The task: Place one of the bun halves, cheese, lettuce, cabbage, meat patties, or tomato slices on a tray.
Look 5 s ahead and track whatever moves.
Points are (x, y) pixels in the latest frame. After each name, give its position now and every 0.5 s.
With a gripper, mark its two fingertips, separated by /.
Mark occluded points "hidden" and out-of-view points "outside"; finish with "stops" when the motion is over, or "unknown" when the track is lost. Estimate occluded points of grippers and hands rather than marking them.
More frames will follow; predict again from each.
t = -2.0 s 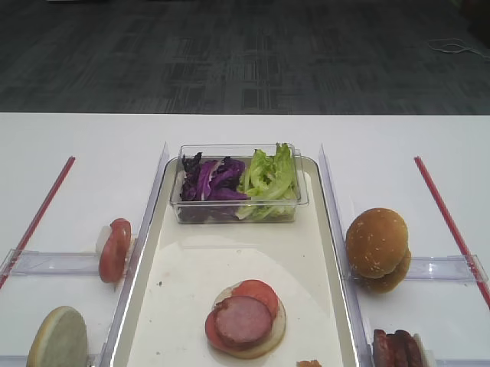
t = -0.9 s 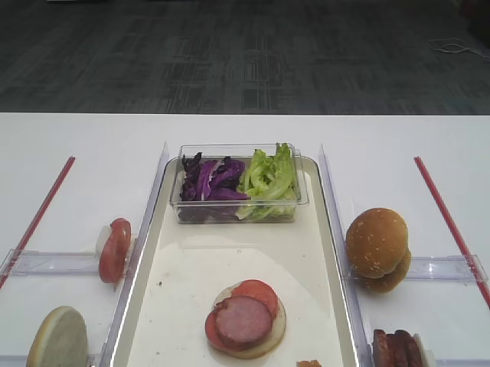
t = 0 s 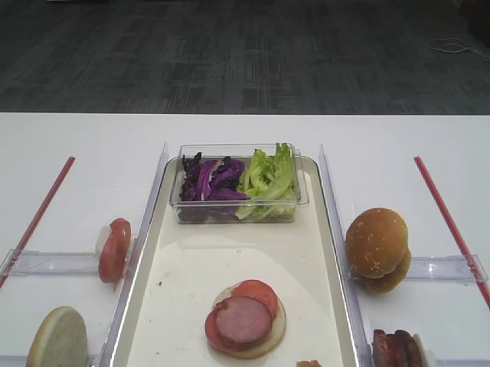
black robot gripper: outside outside outside outside outside outside outside outside (0, 167)/(6, 166) (0, 156)/(21, 155) (0, 147)/(38, 147)

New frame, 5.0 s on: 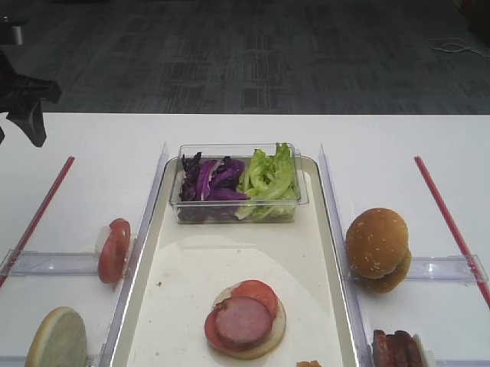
black robot gripper: (0, 147)/(39, 146) (10, 149)/(49, 148) (22, 154)/(60, 153) (49, 156)/(86, 156) (92, 158)/(128, 158) (132, 157)/(168, 158) (160, 154)/(194, 155) (187, 157)/(220, 158) (191, 172)/(220, 172) (195, 180)/(219, 179) (199, 180)/(215, 179)

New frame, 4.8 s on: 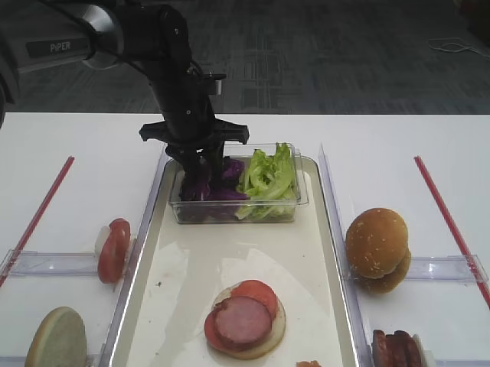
purple cabbage strip: (205, 180) (206, 181) (207, 181) (207, 181) (208, 170) (210, 157) (211, 138) (202, 143) (196, 155) (190, 179) (163, 214)
black robot gripper: (197, 180)/(217, 179) (202, 180)/(212, 180) (204, 180)/(210, 179) (204, 179)/(210, 178) (206, 167)/(212, 166) (209, 153)/(214, 152) (211, 134)/(216, 133) (202, 137)/(208, 137) (197, 148)/(202, 150) (192, 171)/(198, 173) (165, 206)/(171, 209)

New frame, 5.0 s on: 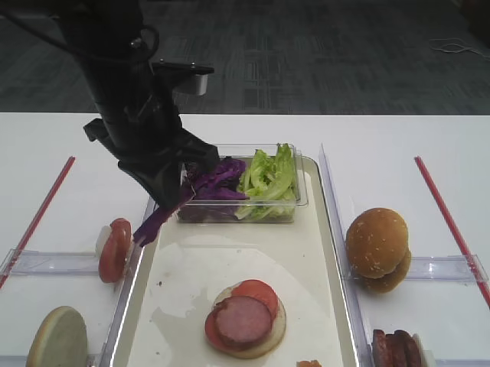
purple cabbage strip: (163, 214) (181, 253) (199, 282) (214, 284) (232, 289) (242, 300) (241, 308) (244, 307) (242, 312) stops
black robot gripper: (165, 206)/(171, 209) (183, 244)/(189, 247) (201, 273)/(207, 277) (216, 278)/(220, 283) (232, 287)/(235, 293) (241, 299)/(244, 305) (239, 308)/(240, 314) (242, 307)/(243, 314) (240, 312)/(241, 319) stops

